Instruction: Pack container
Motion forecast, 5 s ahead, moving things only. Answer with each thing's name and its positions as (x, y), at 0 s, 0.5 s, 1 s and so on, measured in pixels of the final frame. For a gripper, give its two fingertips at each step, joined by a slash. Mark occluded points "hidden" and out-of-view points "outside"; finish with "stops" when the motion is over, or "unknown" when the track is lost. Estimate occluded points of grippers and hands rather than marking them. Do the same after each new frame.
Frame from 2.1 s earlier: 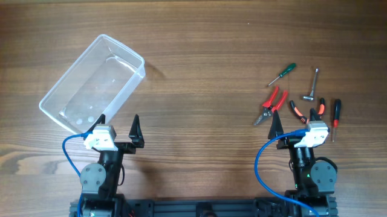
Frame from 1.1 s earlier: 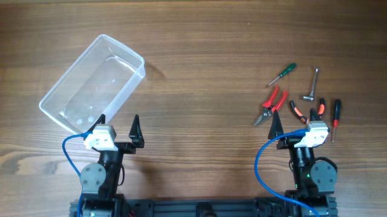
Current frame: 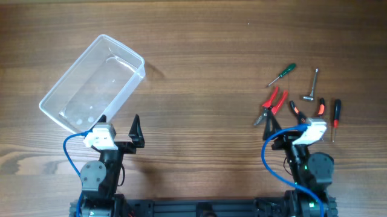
clear plastic container: (94, 86) (94, 86) (94, 86) (94, 86) (94, 86) (94, 84) (96, 81) (119, 69) (167, 87) (196, 106) (197, 105)
robot's left gripper: (105, 115)/(136, 115) (74, 99)/(109, 85) (47, 139)/(58, 103) (44, 132)/(61, 104) (55, 127)/(69, 106) (65, 127)/(74, 114) (72, 121)/(72, 121) (73, 110)/(73, 110) (141, 96)/(141, 96) (150, 101)/(152, 101) (136, 99)/(153, 99)
robot's right gripper: (268, 112)/(295, 113) (260, 86)/(287, 91) (284, 80)/(317, 87) (282, 86)/(315, 92) (282, 84)/(315, 90) (282, 84)/(315, 90) (282, 84)/(315, 90) (288, 82)/(321, 90) (293, 80)/(327, 89) (293, 84)/(326, 93) (293, 84)/(327, 92)

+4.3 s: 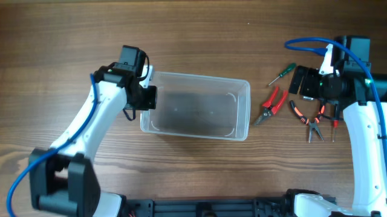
robot's left gripper: (149, 103)/(149, 103) (148, 103)/(151, 103) (127, 84)/(156, 84) (55, 90)/(85, 70) (58, 91)/(87, 72) stops
robot's right gripper: (293, 81)/(327, 90) (293, 84)/(327, 92) (293, 84)/(326, 93) (283, 68)/(306, 88) (279, 60)/(292, 85) (307, 26)/(324, 53) (281, 48)/(297, 70) (275, 58)/(292, 78) (275, 64)/(292, 83) (279, 70)/(290, 82) (282, 74)/(284, 77)

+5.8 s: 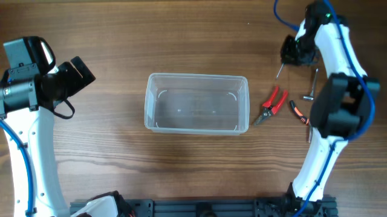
green-handled screwdriver: (285, 62) hidden hidden (209, 105) stops
robot's right gripper: (283, 57)/(286, 58) (211, 69)/(212, 65) (208, 102)/(208, 100) (207, 115)/(211, 100) (256, 36)/(293, 42) (257, 67)/(278, 89) (260, 85)/(279, 105) (259, 84)/(280, 101) (262, 89)/(287, 102) (252, 88)/(279, 93) (248, 87)/(274, 92)

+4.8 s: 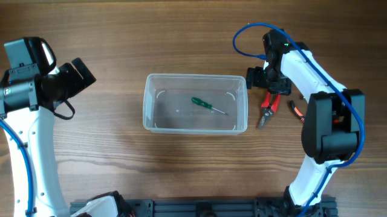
green-handled screwdriver: (208, 105) (207, 105) (207, 105) (207, 105) (207, 105) (207, 105) (207, 105) (203, 109) (199, 112) stops
red-handled snips: (269, 107) (269, 107) (267, 108) (266, 104) (265, 99) (266, 80) (217, 93) (205, 103) stops
robot's right gripper: (249, 87)/(276, 92) (247, 91)/(273, 96) (257, 93)/(264, 95) (259, 94)/(261, 95) (266, 81)/(268, 82) (276, 63)/(278, 62) (195, 89)/(196, 86) (193, 109)/(195, 102) (193, 109)/(195, 101) (305, 35)/(342, 50) (318, 73)/(345, 87)

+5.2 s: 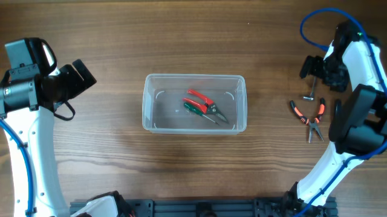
silver socket wrench: (312, 86) (312, 86) (310, 86) (307, 86) hidden hidden (192, 125) stops
robot's left gripper: (60, 95)/(89, 75) (61, 95)/(90, 75) (62, 95)/(91, 75) (65, 103)/(96, 85) (69, 103)/(105, 94) (69, 99)/(104, 90) (69, 97)/(105, 91) stops
robot's right gripper: (303, 77)/(329, 88) (302, 87)/(318, 93) (309, 90)/(311, 90) (290, 63)/(291, 63) (203, 85)/(203, 84) (196, 107)/(196, 107) (192, 99)/(198, 84) (300, 73)/(333, 83) (301, 96)/(325, 113) (300, 105)/(322, 123) (307, 104)/(324, 118)

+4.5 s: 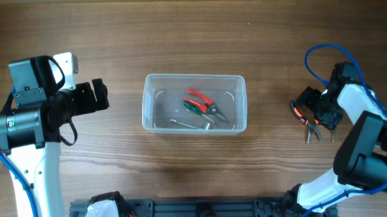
orange and black pliers: (310, 119) (307, 117) (305, 115) (265, 111) (211, 106) (207, 107) stops
robot's right gripper: (300, 105)/(322, 123) (306, 103)/(324, 118) (315, 111)/(317, 112) (305, 61)/(308, 61) (198, 92)/(199, 89) (214, 77)/(227, 64) (346, 84)/(377, 97) (321, 107)/(346, 119) (330, 112)/(339, 116) (331, 111)/(334, 113) (241, 58)/(244, 55)

